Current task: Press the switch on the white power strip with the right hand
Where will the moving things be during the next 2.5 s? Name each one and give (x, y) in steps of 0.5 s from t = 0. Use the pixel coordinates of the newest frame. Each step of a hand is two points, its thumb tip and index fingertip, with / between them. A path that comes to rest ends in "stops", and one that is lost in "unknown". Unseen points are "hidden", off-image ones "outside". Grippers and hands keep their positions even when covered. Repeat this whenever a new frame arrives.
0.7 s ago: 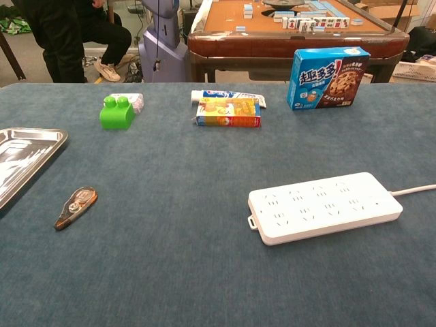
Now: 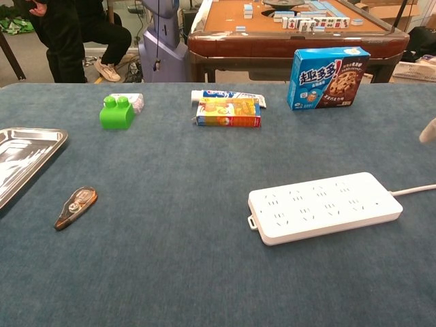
five-fingered robot hand: (435, 135)/(424, 139) (399, 161)/(367, 168) (394, 176)/(364, 183) (395, 181)/(366, 190) (399, 175)/(368, 183) (420, 144)/(381, 151)

